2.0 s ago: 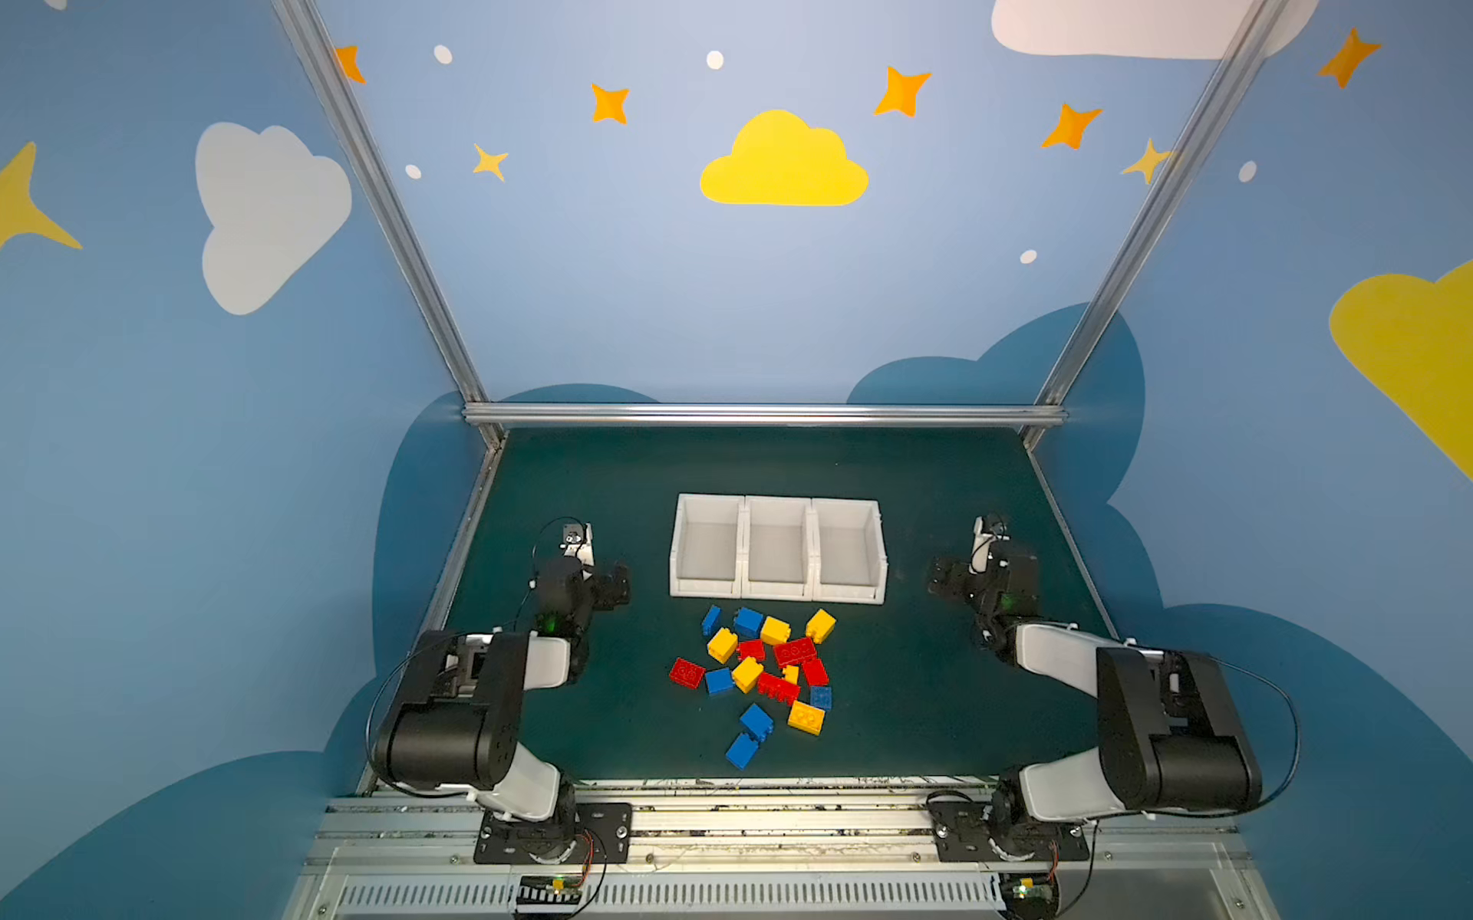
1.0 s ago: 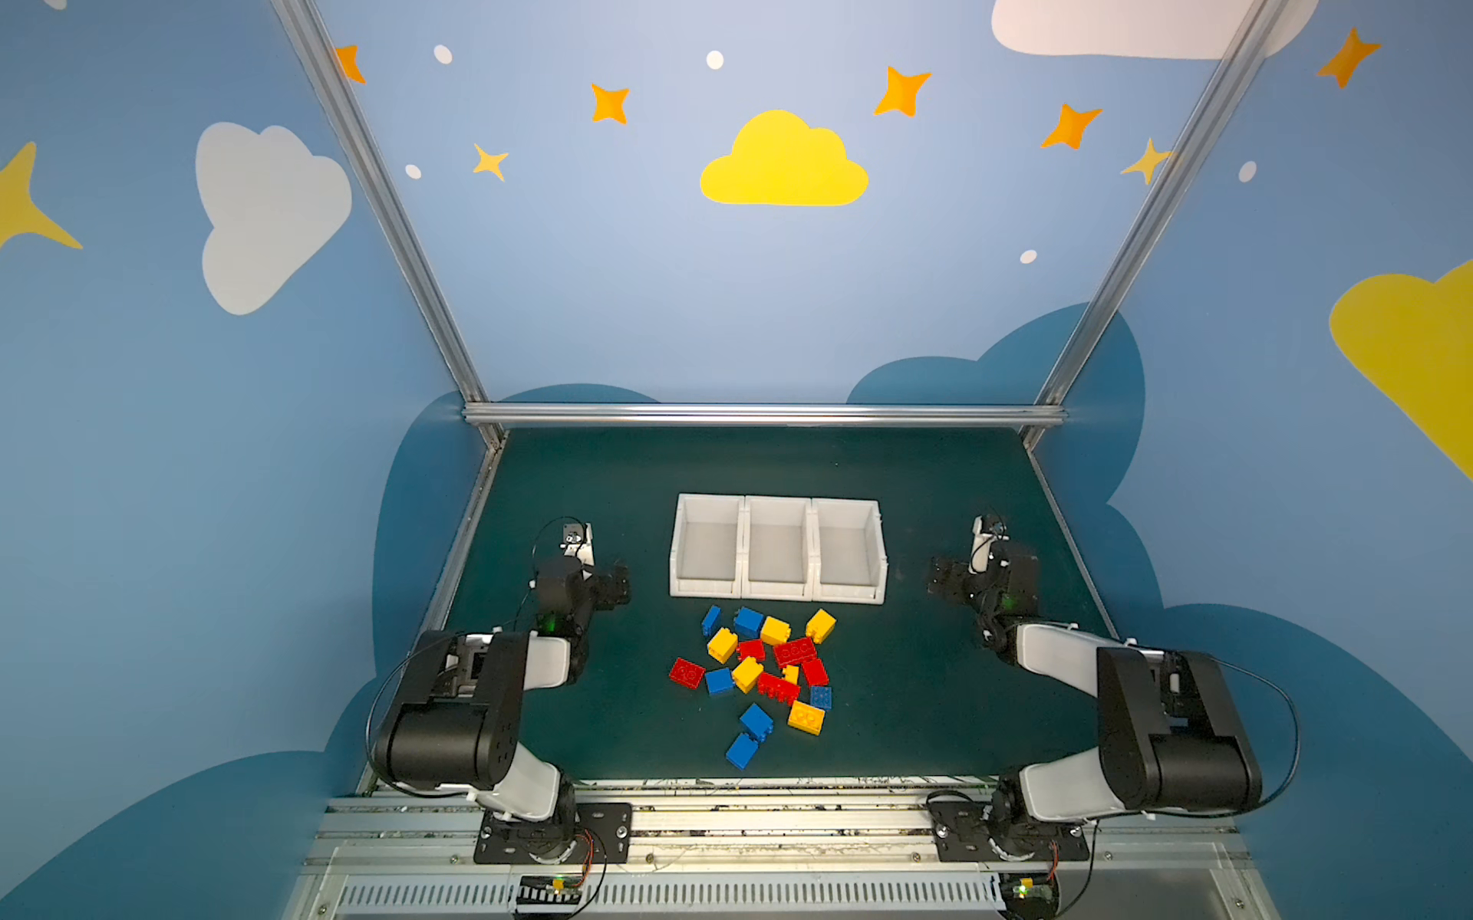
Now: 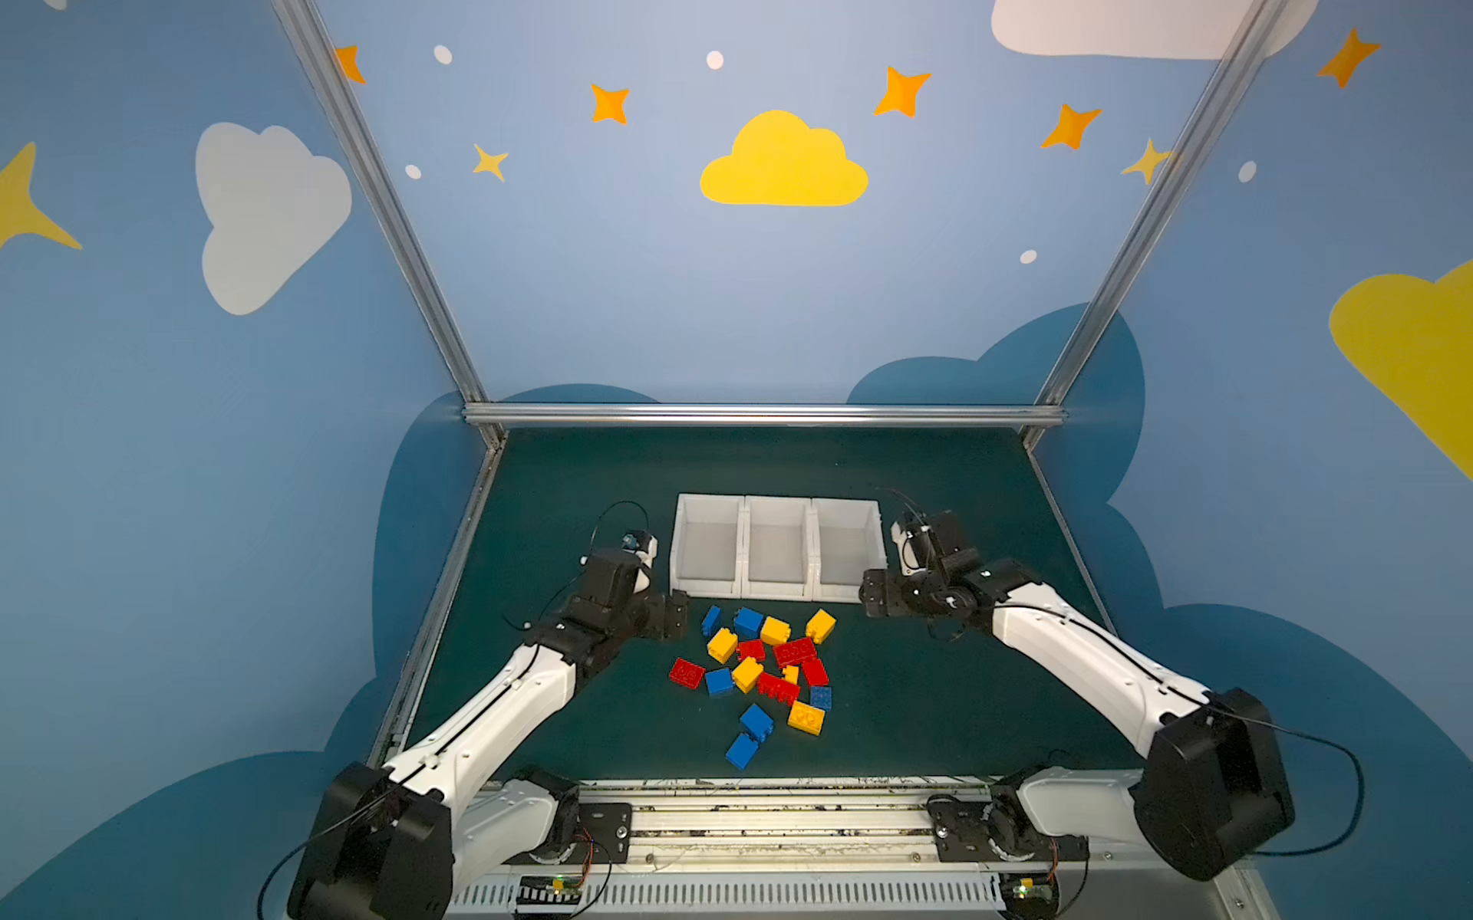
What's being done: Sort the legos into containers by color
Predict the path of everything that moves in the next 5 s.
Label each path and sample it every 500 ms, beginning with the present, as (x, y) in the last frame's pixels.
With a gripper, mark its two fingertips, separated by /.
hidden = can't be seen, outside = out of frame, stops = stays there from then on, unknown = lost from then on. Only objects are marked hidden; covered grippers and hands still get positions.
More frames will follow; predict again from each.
yellow lego brick: (819, 626) (819, 626) (819, 626) (823, 629) (839, 632) hidden (842, 552) stops
left gripper: (681, 598)/(677, 635) (695, 616)/(690, 657) (693, 627)/(689, 666) (695, 632)/(691, 672) (697, 632)/(692, 672) (696, 634)/(693, 673) (693, 635)/(691, 674) (689, 638)/(689, 678) (691, 643)/(689, 682) (695, 649)/(690, 689) (698, 654)/(690, 692)
right gripper: (872, 577)/(870, 614) (825, 605)/(826, 642) (810, 600)/(817, 635) (813, 610)/(831, 638) (830, 615)/(842, 641) (842, 537)/(848, 563) (834, 532)/(846, 556) (827, 530)/(841, 561) (837, 532)/(847, 566) (855, 537)/(858, 575) (867, 541)/(867, 581)

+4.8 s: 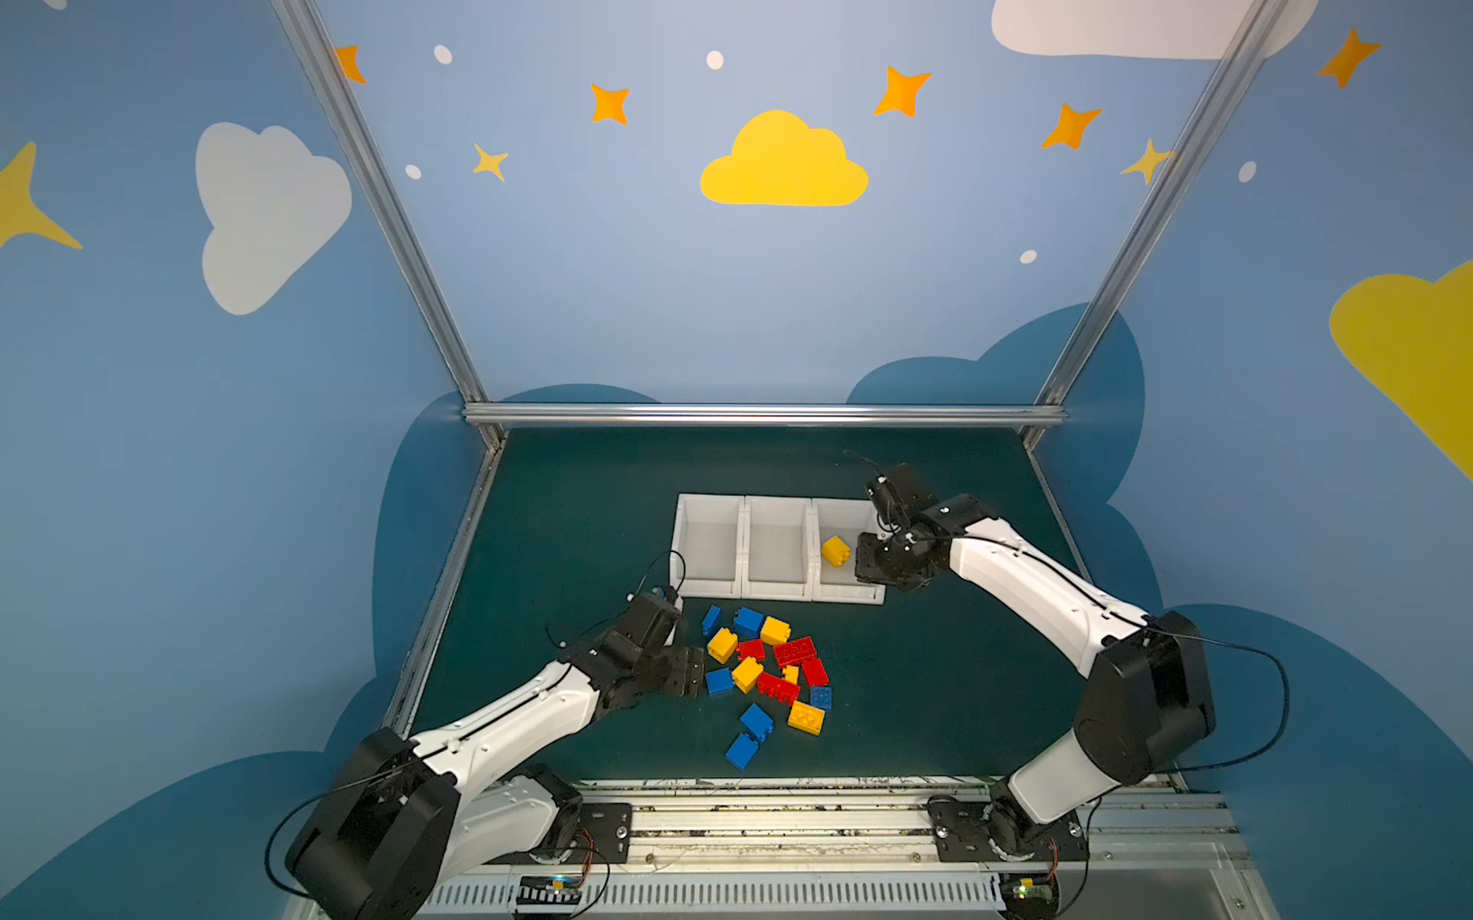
left gripper: (697, 653)/(691, 692) (698, 655)/(690, 692) (699, 657)/(689, 692) (696, 661)/(686, 689) (713, 626)/(704, 651) (770, 563)/(759, 588) (790, 548)/(778, 575) (784, 547)/(771, 577) (757, 566)/(743, 600) (729, 590)/(714, 625) (718, 604)/(702, 638)
right gripper: (865, 540)/(865, 580) (870, 542)/(870, 582) (875, 544)/(875, 585) (877, 545)/(877, 586) (877, 545)/(877, 586) (882, 547)/(882, 590) (882, 547)/(882, 591) (872, 551)/(870, 593) (858, 554)/(856, 596) (842, 559)/(841, 599) (835, 561)/(835, 600)

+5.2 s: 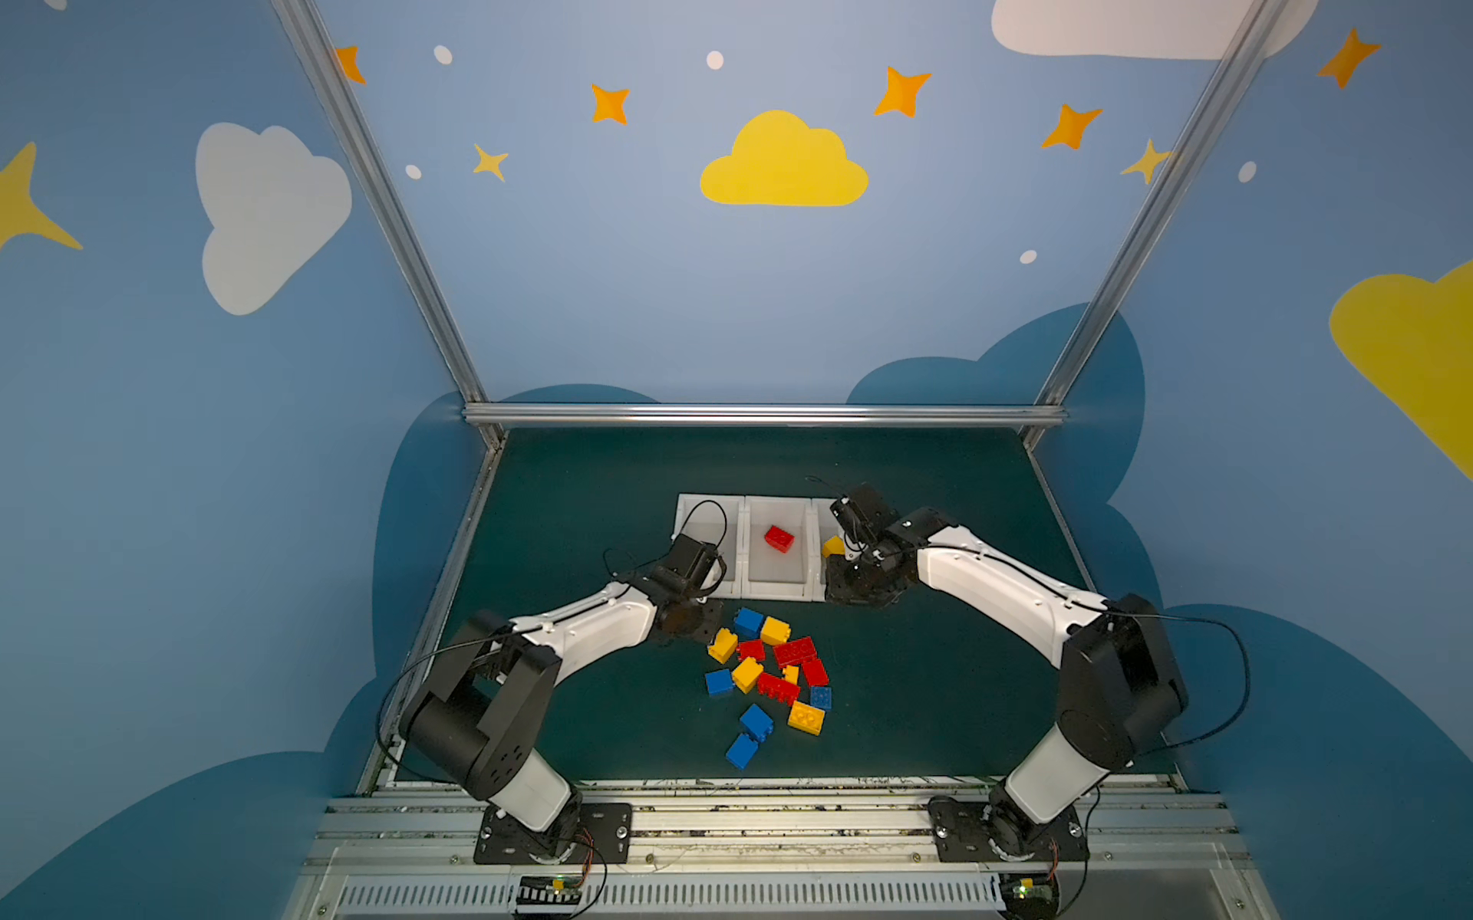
small blue lego brick: hidden hidden hidden (711, 619) hidden hidden hidden hidden (723, 557) stops
left gripper: (718, 607)/(702, 639) (711, 612)/(702, 632) (720, 600)/(709, 628) (718, 558)/(709, 590) (718, 599)/(707, 631) (725, 605)/(709, 633) (721, 600)/(710, 624) (714, 577)/(705, 606) (707, 554)/(699, 587) (685, 564)/(680, 601) (654, 598)/(651, 637)
right gripper: (835, 561)/(835, 600) (835, 561)/(835, 600) (835, 561)/(835, 600) (839, 559)/(839, 598) (840, 559)/(840, 598) (840, 559)/(840, 598) (838, 562)/(839, 601) (831, 564)/(833, 603) (823, 567)/(826, 606) (795, 584)/(806, 619) (757, 609)/(778, 637)

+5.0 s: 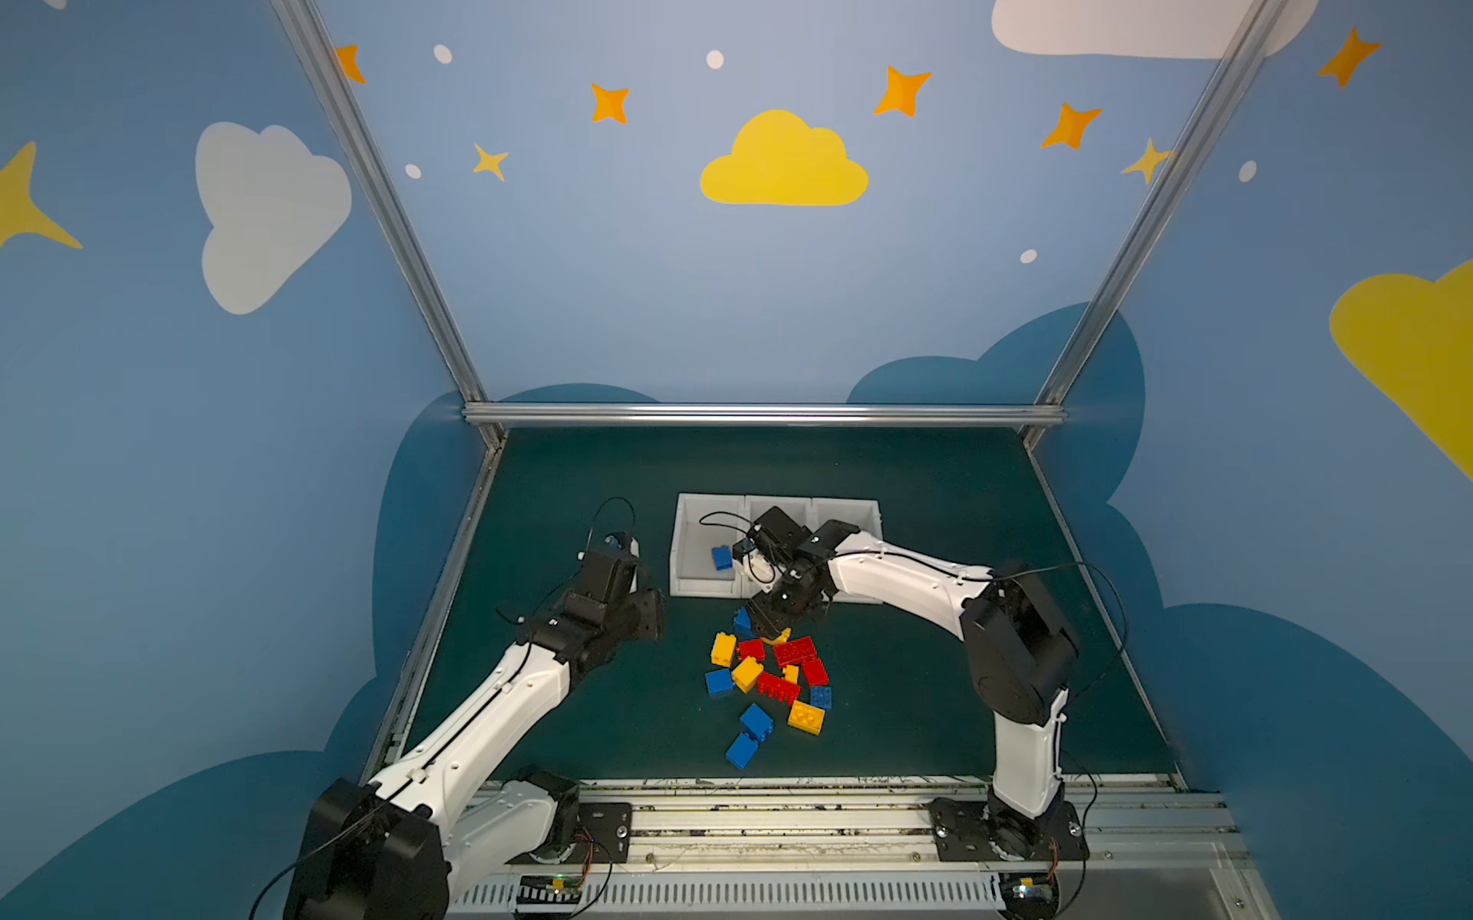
yellow lego brick: (773, 630) (779, 632) (799, 609) (856, 561) stops
yellow lego brick: (723, 651) (723, 651) (723, 651) (723, 651) (723, 651) (723, 651) (723, 651) hidden hidden (780, 575) (819, 563)
left gripper: (654, 598)/(651, 637) (655, 598)/(652, 637) (660, 599)/(657, 638) (666, 603)/(664, 642) (672, 604)/(670, 643) (692, 611)/(686, 650) (719, 624)/(708, 662) (734, 631)/(718, 666) (740, 630)/(728, 655) (781, 575)/(768, 598) (832, 548)/(817, 571)
right gripper: (757, 609)/(778, 637) (768, 618)/(788, 638) (787, 595)/(805, 614) (840, 545)/(856, 569) (838, 544)/(854, 573) (843, 538)/(852, 573) (849, 544)/(856, 581) (857, 552)/(862, 591) (863, 554)/(868, 593) (882, 550)/(887, 588) (913, 555)/(916, 594)

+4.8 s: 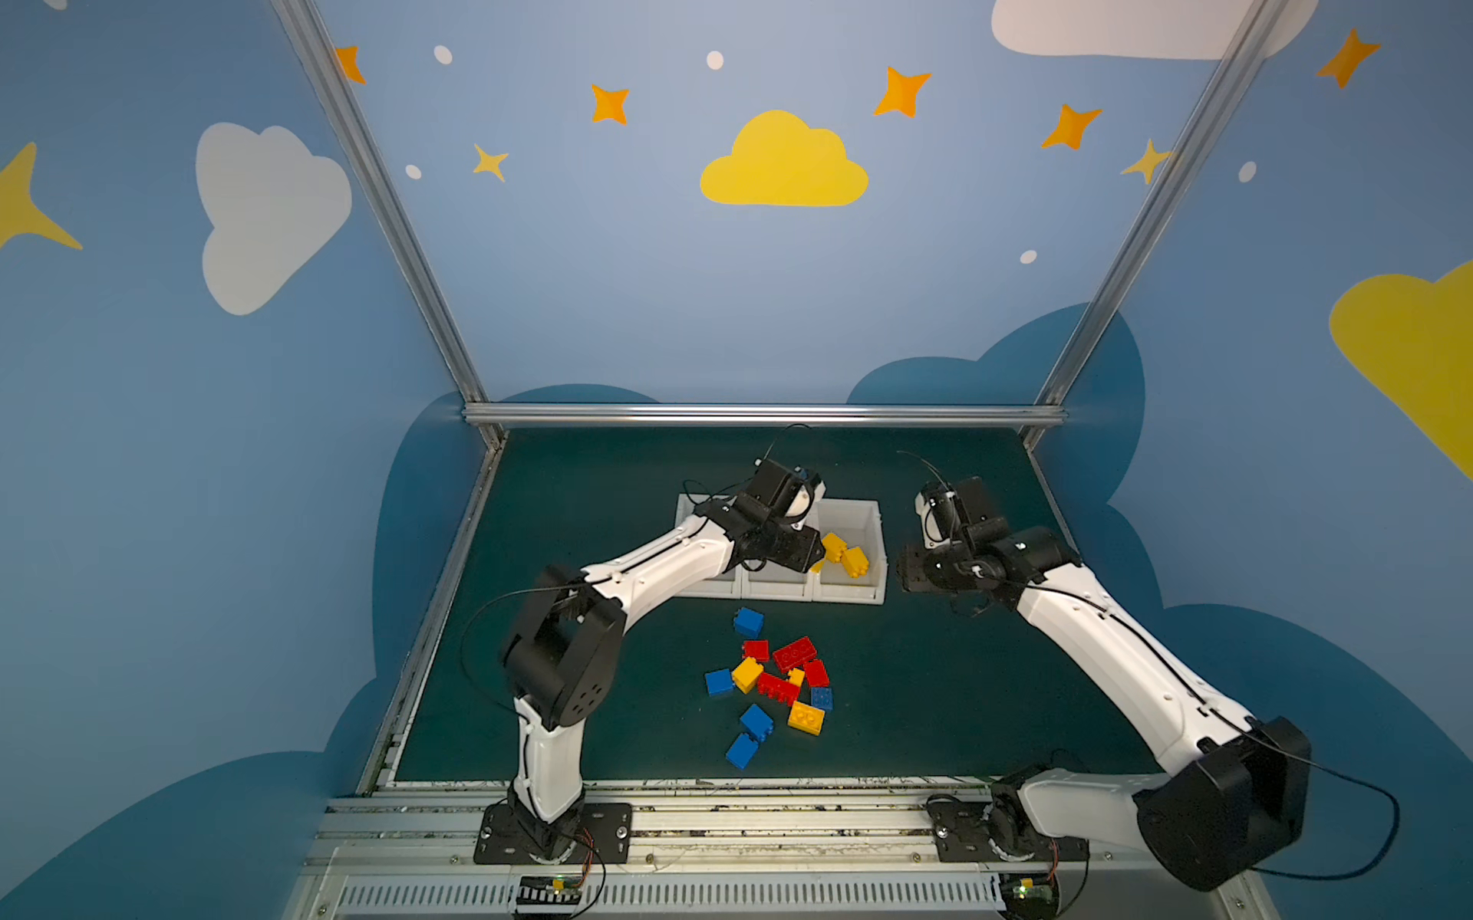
yellow lego brick: (808, 561) (835, 566) (842, 573) (842, 573) hidden hidden hidden hidden (842, 573) stops
long red lego brick: (794, 653) (794, 653) (794, 653) (794, 653) (794, 653) hidden hidden hidden (775, 565) (769, 557) (766, 554)
left gripper: (817, 550)/(803, 573) (854, 545)/(838, 568) (856, 540)/(838, 568) (783, 521)/(773, 555) (704, 554)/(698, 592) (670, 577)/(665, 616) (667, 583)/(663, 622) (665, 587)/(660, 626) (663, 596)/(661, 635) (669, 596)/(667, 635) (692, 598)/(687, 636)
right gripper: (909, 554)/(911, 591) (918, 557)/(923, 598) (916, 557)/(921, 598) (853, 591)/(861, 629) (796, 619)/(811, 653) (773, 636)/(792, 666) (772, 639)/(790, 665) (755, 592)/(771, 616) (757, 547)/(775, 572) (752, 541)/(771, 569) (774, 539)/(789, 571)

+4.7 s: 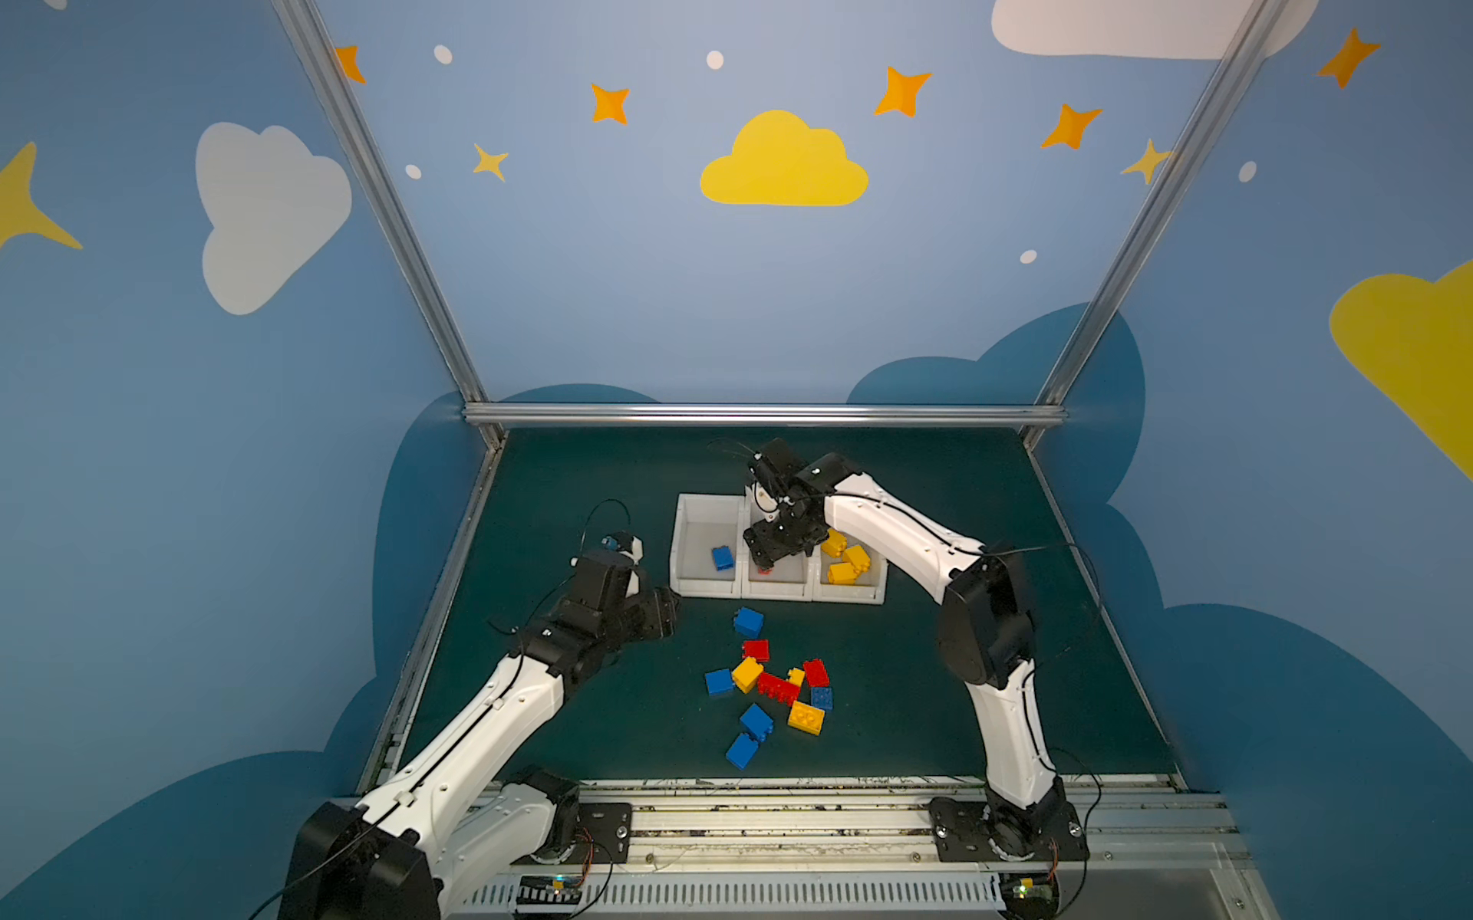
blue lego brick: (748, 621) hidden hidden hidden hidden hidden (707, 566) stops
left gripper: (672, 596)/(670, 635) (705, 600)/(698, 637) (738, 605)/(726, 638) (757, 611)/(745, 638) (737, 586)/(727, 613) (720, 563)/(711, 590) (714, 550)/(704, 575) (711, 541)/(702, 576) (697, 548)/(690, 585) (675, 563)/(670, 600) (667, 570)/(663, 607)
right gripper: (750, 538)/(769, 568) (789, 540)/(802, 573) (828, 542)/(836, 579) (852, 543)/(856, 582) (852, 543)/(856, 582) (852, 543)/(856, 583) (852, 545)/(856, 584) (851, 548)/(856, 587) (838, 579)/(846, 617) (790, 651)/(813, 682) (782, 653)/(804, 679)

